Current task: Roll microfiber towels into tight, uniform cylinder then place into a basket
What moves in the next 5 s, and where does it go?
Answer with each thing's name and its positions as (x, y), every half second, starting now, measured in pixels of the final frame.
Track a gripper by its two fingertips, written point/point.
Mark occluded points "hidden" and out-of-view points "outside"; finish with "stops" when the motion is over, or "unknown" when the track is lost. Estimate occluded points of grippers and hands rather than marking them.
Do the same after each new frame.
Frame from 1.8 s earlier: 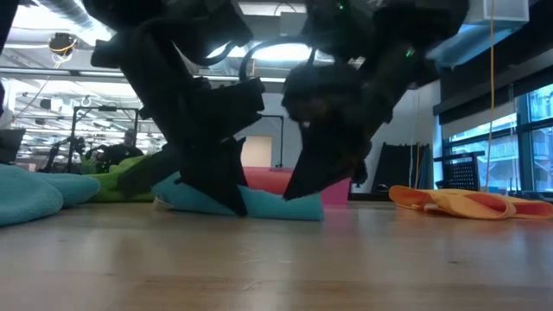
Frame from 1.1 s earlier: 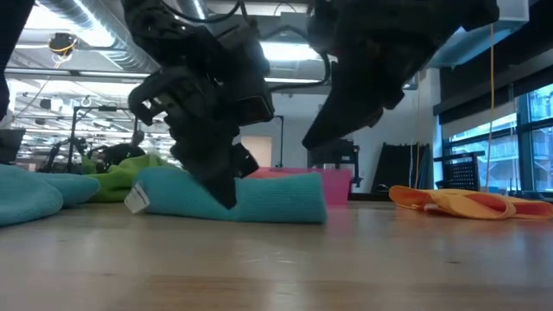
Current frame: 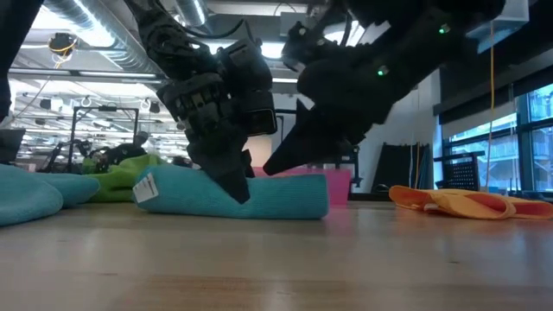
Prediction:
robot's left gripper: (244, 202)/(244, 202) (244, 202)/(244, 202) (251, 205)/(248, 202) (256, 195)/(245, 187) (258, 159)/(239, 163) (243, 191)/(226, 211) (238, 194)/(222, 217) (238, 199)/(223, 221) (233, 170)/(214, 198) (206, 183)/(184, 210) (206, 197)/(191, 216)
robot's right gripper: (265, 172)/(266, 172) (257, 168)/(257, 168) (272, 189)/(272, 189) (273, 221)/(273, 221) stops

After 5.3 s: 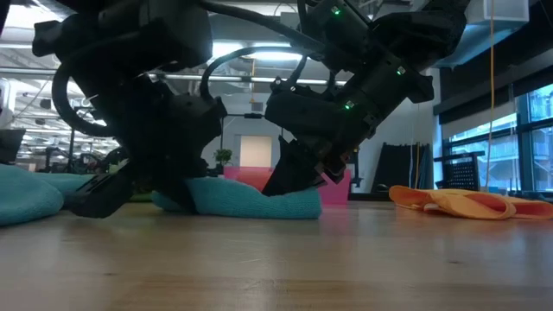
rolled teal towel: (237, 197) (243, 195) (245, 194) (244, 194) (243, 194) (244, 191) (239, 181) (256, 149) (274, 134) (287, 154) (288, 168)
robot's left gripper: (201, 212)/(199, 215) (197, 220)/(197, 220) (199, 221)/(198, 222) (197, 223)/(197, 223) (197, 223)/(197, 223) (197, 223)/(197, 223) (197, 211)/(197, 211) (229, 133)/(229, 133) (255, 136)/(255, 136) (261, 161)/(261, 161) (254, 169)/(254, 170)
robot's right gripper: (270, 224)/(270, 224) (297, 171)/(298, 171) (314, 192)/(307, 173) (313, 219)/(311, 196) (308, 205)/(307, 182) (306, 214)/(302, 189) (307, 200)/(306, 198) (307, 125)/(307, 124) (318, 140)/(318, 140) (324, 155)/(324, 154) (320, 176)/(320, 175)

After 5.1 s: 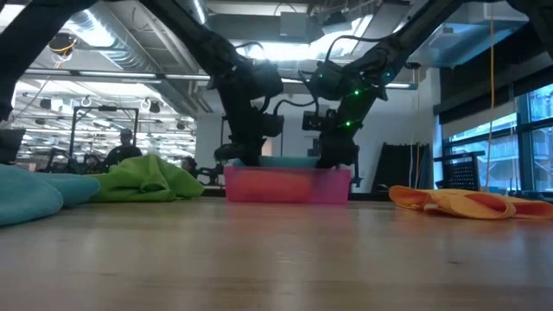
rolled teal towel: (288, 171) (288, 175) (285, 179) (287, 181) (288, 181) (289, 186) stops
robot's left gripper: (253, 173)/(253, 173) (255, 179)/(254, 179) (243, 171)/(237, 176) (259, 142)/(255, 147) (267, 141)/(264, 145) (266, 141)/(264, 146) (264, 62)/(263, 62) outside (187, 3)/outside (188, 37)/(186, 31) (188, 9)/(186, 1)
robot's right gripper: (320, 176)/(320, 175) (321, 179)/(321, 178) (323, 180)/(323, 179) (324, 181)/(323, 180) (324, 182)/(321, 175) (324, 165)/(319, 156) (320, 107)/(319, 106) (334, 60)/(332, 66) (343, 77)/(341, 82) (337, 89)/(338, 92) (335, 82)/(337, 86)

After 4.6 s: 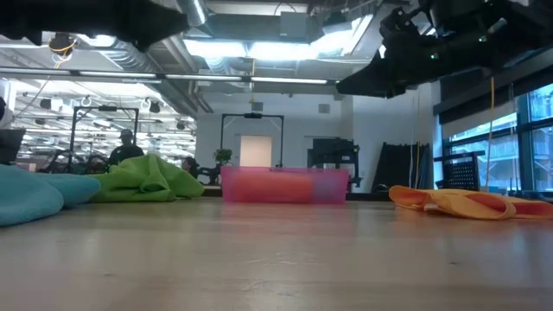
orange microfiber towel: (471, 203) (471, 203) (471, 203) (471, 203) (471, 203) (471, 203) (471, 203) (471, 203) (471, 204) (413, 192) (358, 178)
robot's left gripper: (188, 24)/(187, 18) (188, 6)/outside (190, 7)/outside (191, 15)/(189, 9) (189, 57)/(190, 54) (196, 79)/(199, 76) (209, 71)/(211, 67) (211, 70)/(213, 65) (213, 53)/(215, 47) (227, 56)/(227, 51) (283, 69)/(283, 63)
robot's right gripper: (336, 86)/(337, 88) (335, 81)/(336, 85) (337, 80)/(336, 84) (337, 83)/(337, 87) (335, 78)/(337, 82) (335, 124)/(337, 125) (350, 144)/(349, 145) (392, 172)/(389, 171) (399, 204)/(395, 199) (347, 155)/(347, 155) (300, 99)/(300, 99)

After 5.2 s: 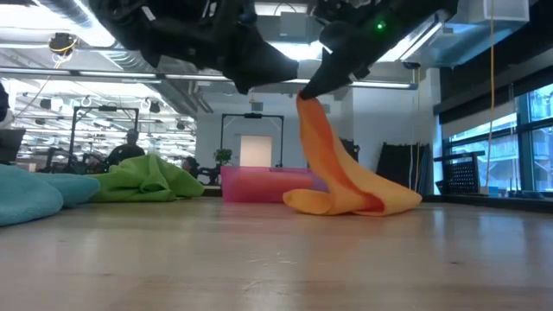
orange microfiber towel: (345, 175) (338, 169) (333, 161) (333, 150) (332, 138) (335, 130) (342, 125) (343, 122) stops
robot's left gripper: (296, 74)/(297, 67) (293, 92)/(296, 87) (297, 113)/(298, 108) (278, 145)/(276, 145) (273, 148)/(272, 152) (243, 126)/(243, 127) (254, 71)/(252, 70) (281, 70)/(280, 67) (285, 59)/(282, 50) (289, 45)/(286, 36) (289, 40)/(283, 35)
robot's right gripper: (302, 97)/(302, 97) (300, 95)/(300, 95) (302, 74)/(302, 74) (322, 29)/(322, 29) (337, 4)/(337, 4) (344, 0)/(344, 0) outside stops

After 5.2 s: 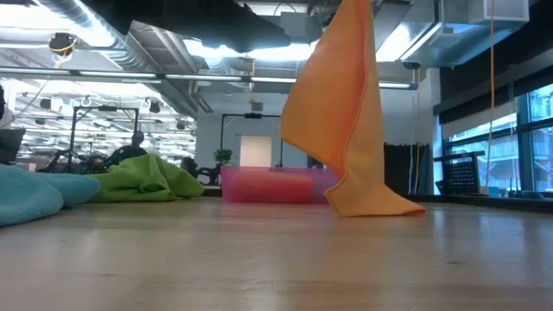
orange microfiber towel: (344, 119) (344, 119) (344, 120) (345, 121) (347, 123) (348, 124) (348, 122) (348, 121) (336, 108) (329, 107) (333, 121)
robot's left gripper: (289, 40)/(283, 35) (289, 40)/(283, 35) (289, 40)/(283, 35) (286, 55)/(284, 44) (283, 117)/(285, 113) (291, 116)/(294, 113) (300, 114)/(298, 110) (302, 133)/(300, 131) (282, 91)/(282, 91) outside (197, 13)/(197, 13)

